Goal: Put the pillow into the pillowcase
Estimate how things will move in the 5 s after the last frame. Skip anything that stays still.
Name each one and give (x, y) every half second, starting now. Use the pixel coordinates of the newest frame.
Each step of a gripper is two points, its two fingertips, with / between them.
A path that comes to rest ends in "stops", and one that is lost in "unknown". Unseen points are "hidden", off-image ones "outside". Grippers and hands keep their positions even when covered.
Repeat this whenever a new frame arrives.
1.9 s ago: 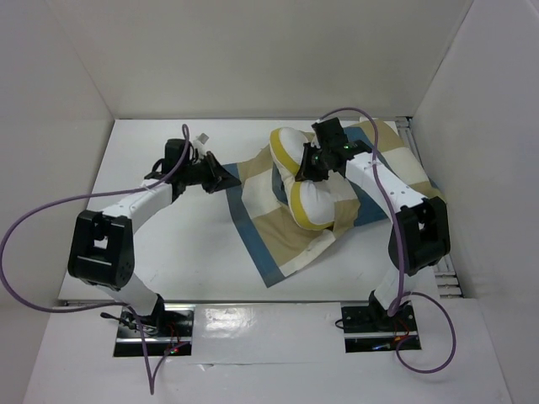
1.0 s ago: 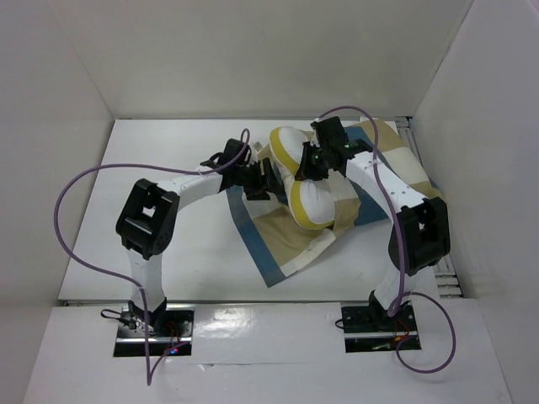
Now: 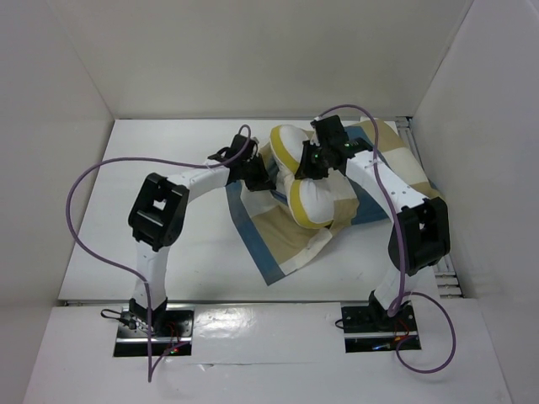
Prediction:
white pillow with yellow band: (341, 172) (331, 174) (316, 177) (303, 177) (299, 176) (297, 176) (295, 172) (290, 170) (288, 170) (289, 173) (291, 176)
blue, tan and white checked pillowcase: (322, 194) (313, 194) (300, 192) (290, 189) (285, 185) (288, 187) (291, 185) (288, 183) stops
robot's left gripper: (274, 187)/(274, 187) (264, 185)/(264, 185) (252, 177)/(252, 177) (234, 162)/(234, 162) (235, 143)/(235, 143) (233, 149)/(233, 149) (234, 148)/(234, 148) (232, 142)/(232, 142) (232, 143)/(232, 143) (233, 146)/(233, 146) (238, 143)/(238, 143)
robot's right gripper: (296, 177)/(298, 177) (294, 177)/(296, 177) (278, 197)/(279, 197) (267, 197)/(269, 197) (264, 194)/(266, 194) (264, 188)/(274, 187) (262, 179)/(287, 176) (250, 166)/(277, 164) (244, 145)/(270, 144) (249, 149)/(249, 149) (252, 166)/(252, 166)

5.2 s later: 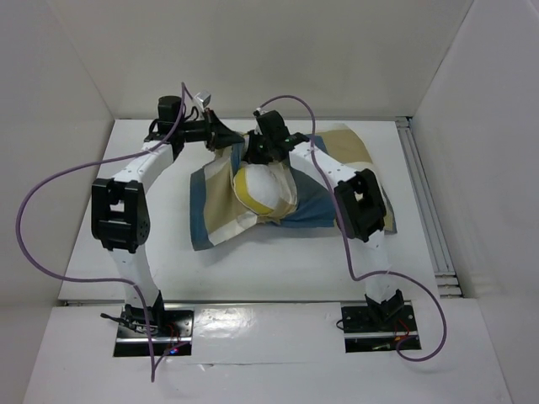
white pillow with yellow band: (291, 177) (293, 175) (289, 176) (280, 174) (283, 175) (286, 175) (293, 164) hidden (302, 153) (299, 155) (296, 157)
blue, tan and white checked pillowcase: (286, 183) (288, 182) (279, 186) (271, 180) (273, 180) (274, 181) (275, 173) (275, 161) (273, 165) (268, 169) (264, 172)
robot's left gripper: (244, 139)/(244, 139) (252, 157)/(252, 157) (235, 159)/(235, 159) (218, 160)/(230, 153) (207, 186)/(221, 178) (219, 181)/(219, 181) (226, 175)/(226, 175) (234, 165)/(234, 165) (233, 155)/(233, 155) (224, 148)/(235, 144) (242, 167)/(253, 164)
robot's right gripper: (245, 164)/(245, 164) (249, 163)/(249, 163) (251, 143)/(268, 150) (246, 185)/(271, 182) (227, 190)/(254, 180) (231, 204)/(243, 198) (260, 170)/(260, 170) (245, 179)/(245, 179) (244, 176)/(248, 176) (281, 143)/(305, 147) (313, 173)/(338, 181)

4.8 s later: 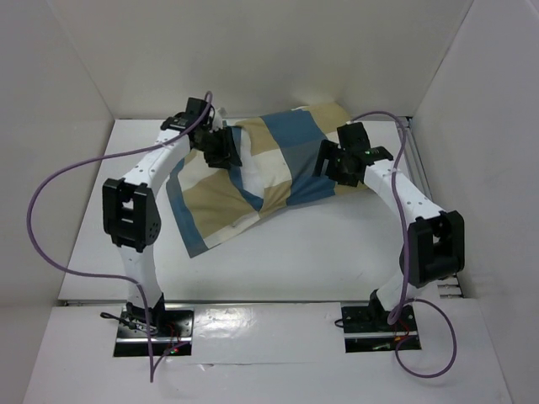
blue, tan and white checked pillowcase: (264, 172) (264, 172) (264, 172) (264, 172) (269, 176) (270, 176) (270, 175) (253, 158) (243, 147) stops
robot's left gripper: (231, 167)/(242, 164) (238, 170)/(249, 167) (226, 164)/(244, 162) (235, 164)/(235, 164) (257, 146)/(257, 146) (250, 153)/(266, 147) (186, 219)/(204, 209) (154, 225)/(174, 207) (137, 213)/(152, 193) (138, 190)/(148, 179) (133, 197)/(150, 180)
robot's right gripper: (314, 174)/(337, 182) (318, 182)/(344, 190) (318, 184)/(343, 193) (324, 192)/(349, 202) (329, 188)/(355, 199) (335, 191)/(354, 207) (289, 193)/(300, 200) (262, 174)/(279, 183) (309, 187)/(329, 199) (323, 192)/(343, 206) (328, 192)/(346, 209)

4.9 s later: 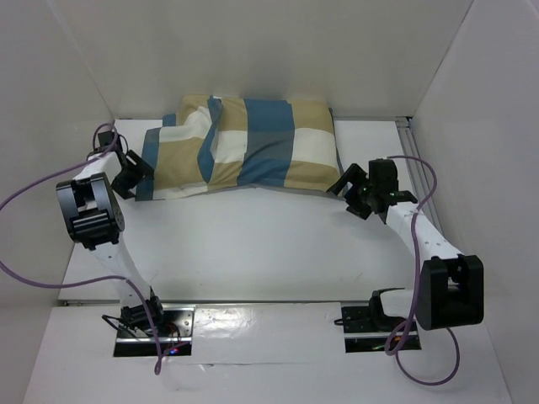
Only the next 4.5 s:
blue, tan and white checked pillowcase: (243, 147) (243, 147) (243, 147) (245, 146) (246, 146) (254, 130) (257, 136) (255, 156) (262, 196) (272, 199)
robot's left gripper: (135, 195)/(151, 178) (138, 200)/(155, 184) (148, 188)/(148, 188) (152, 170)/(152, 170) (155, 170)/(155, 170) (142, 144)/(142, 144) (121, 124)/(121, 124) (68, 98)/(68, 98) (128, 116)/(129, 112) (150, 134)/(167, 121)
robot's right gripper: (328, 191)/(346, 208) (329, 195)/(346, 213) (339, 200)/(354, 221) (332, 186)/(342, 206) (336, 186)/(337, 187) (365, 146)/(365, 146) (380, 130)/(380, 130) (422, 85)/(422, 85) (392, 111)/(395, 114) (376, 123)/(398, 141)

